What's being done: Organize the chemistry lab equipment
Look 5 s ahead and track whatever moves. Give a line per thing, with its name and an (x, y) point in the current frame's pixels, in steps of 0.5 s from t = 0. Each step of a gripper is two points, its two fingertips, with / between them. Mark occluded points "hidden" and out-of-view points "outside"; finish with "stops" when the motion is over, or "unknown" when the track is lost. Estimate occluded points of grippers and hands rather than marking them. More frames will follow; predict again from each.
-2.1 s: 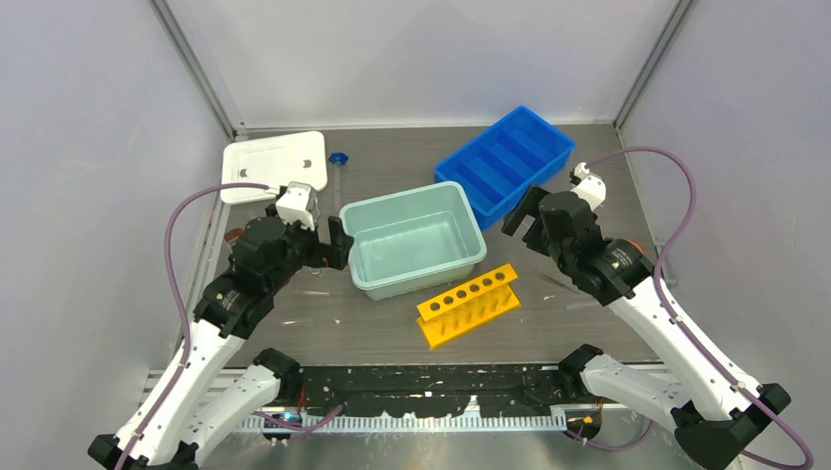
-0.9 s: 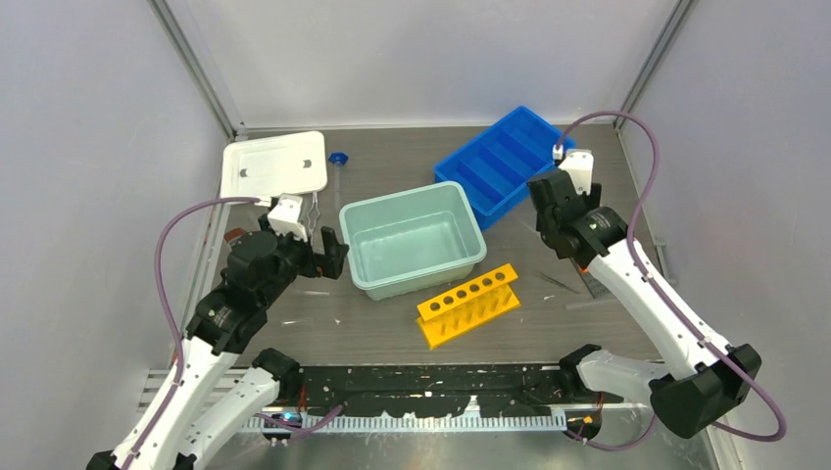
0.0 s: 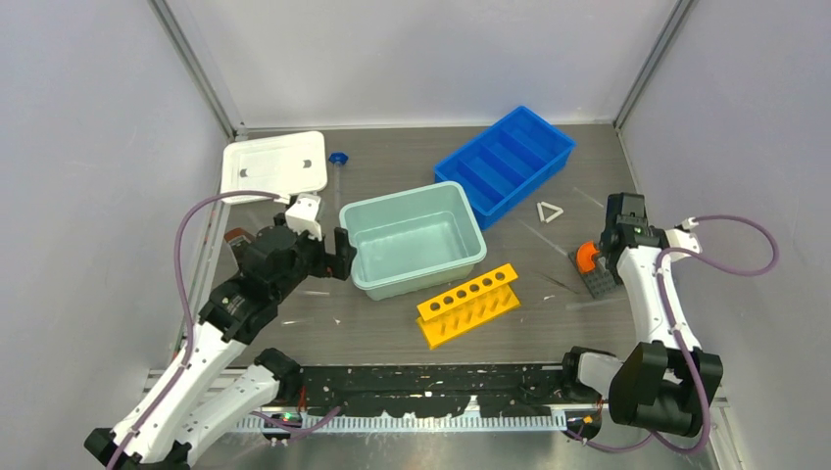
clear plastic pipette 1: (595, 302) (595, 302) (595, 302) (595, 302) (595, 302) (595, 302) (595, 302) (600, 294) (592, 264) (552, 200) (530, 174)
robot's left gripper: (317, 238)/(356, 248) (316, 236)/(355, 245) (301, 233)/(341, 238) (301, 235)/(342, 240) (301, 236)/(342, 240) (300, 235)/(340, 239) (298, 239)/(339, 242) (296, 238)/(336, 242) (291, 240)/(333, 243) (305, 239)/(347, 246) (311, 243)/(351, 252)
robot's right gripper: (621, 259)/(628, 277) (618, 284)/(621, 301) (616, 292)/(618, 304) (614, 294)/(615, 306) (612, 293)/(613, 304) (612, 295)/(613, 306) (611, 298)/(612, 310) (614, 300)/(614, 300) (621, 263)/(621, 263) (562, 187)/(562, 187) (522, 156)/(522, 156)

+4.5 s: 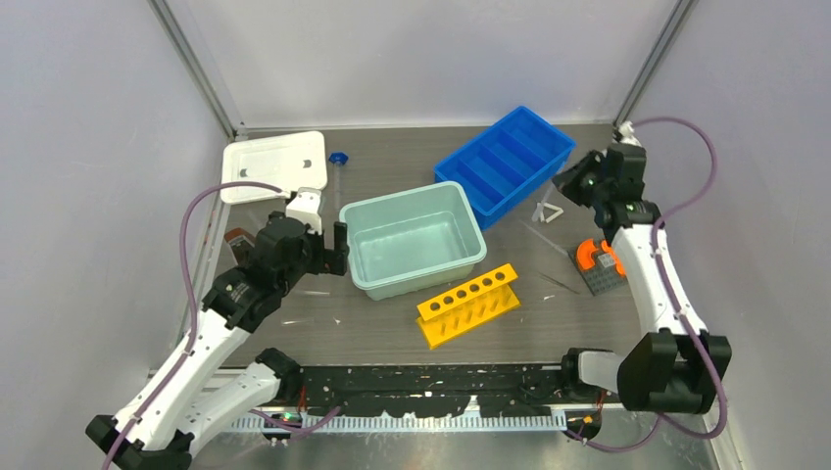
clear plastic pipette 1: (548, 195) (528, 171) (509, 159) (501, 165) (498, 171) stops
robot's right gripper: (555, 180)/(555, 180) (521, 154)/(521, 154) (501, 148)/(501, 148) (485, 160)/(485, 160) (485, 169)/(492, 163) (516, 172)/(527, 169) (537, 223)/(548, 220) (546, 244)/(557, 242) (554, 242)/(566, 240) (549, 248)/(560, 247) (549, 246)/(558, 245)

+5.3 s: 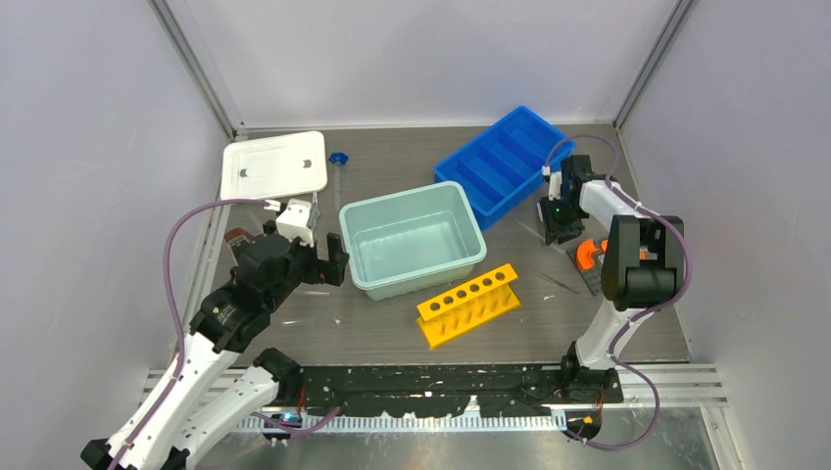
clear plastic pipette 2: (544, 239) (545, 238) (539, 212) (512, 174) (497, 173) (492, 182) stops
robot's right gripper: (548, 243)/(559, 242) (551, 245)/(555, 245) (546, 230)/(546, 230) (516, 189)/(516, 189) (501, 182)/(502, 182) (494, 186)/(501, 182) (516, 169)/(526, 169) (537, 203)/(547, 207) (573, 211)/(582, 221) (565, 212)/(572, 222) (559, 208)/(565, 218)

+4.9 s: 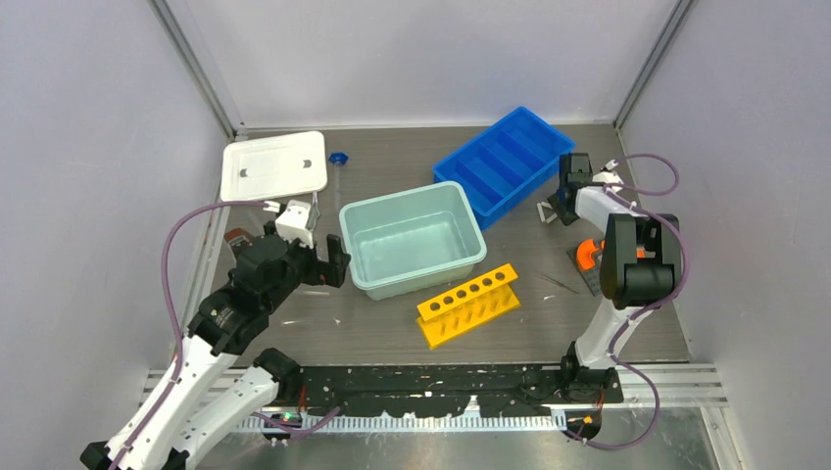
white clay triangle: (549, 212) (550, 213) (562, 200) (509, 208) (454, 216) (414, 228) (413, 239) (412, 247) stops
robot's right gripper: (559, 207)/(566, 217) (558, 215)/(560, 217) (573, 202)/(575, 205) (540, 175)/(543, 177) (455, 187)/(458, 187) (419, 223)/(423, 222) (413, 227)/(422, 225) (429, 193)/(443, 192) (524, 204)/(536, 211) (564, 221)/(574, 230) (574, 204)/(584, 214)

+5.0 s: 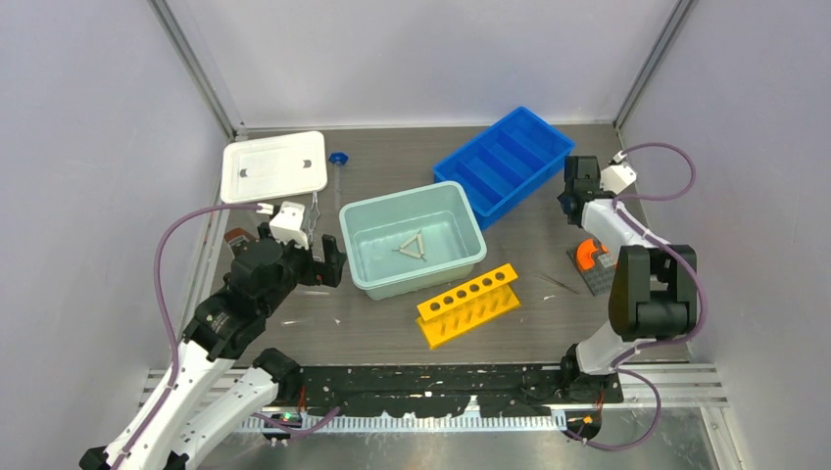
robot's right gripper: (575, 202)/(585, 213) (569, 188)/(578, 199) (567, 189)/(576, 198) (566, 191)/(575, 199) (566, 193)/(572, 198) (569, 198)/(571, 200) (575, 186)/(577, 187) (544, 157)/(545, 159) (503, 139)/(504, 141) stops

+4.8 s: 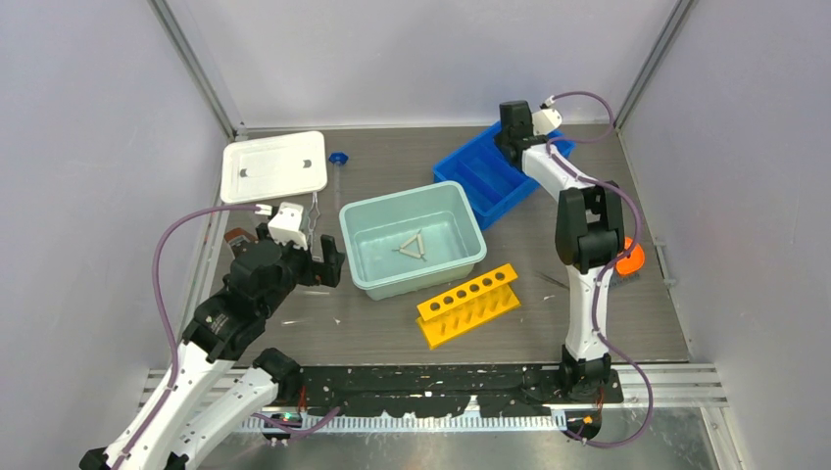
robot's left gripper: (303, 244)/(344, 252) (303, 244)/(345, 252) (304, 244)/(345, 252) (303, 246)/(345, 253) (291, 250)/(334, 246) (275, 267)/(315, 248) (288, 293)/(302, 273) (301, 290)/(309, 274) (306, 293)/(312, 279) (306, 296)/(312, 284) (306, 299)/(311, 287)
robot's right gripper: (504, 140)/(506, 142) (505, 145)/(507, 148) (508, 144)/(514, 150) (514, 146)/(522, 152) (498, 214)/(509, 218) (503, 227)/(514, 231) (507, 228)/(517, 231) (509, 227)/(519, 231) (511, 226)/(521, 229) (514, 225)/(525, 228) (517, 224)/(529, 227)

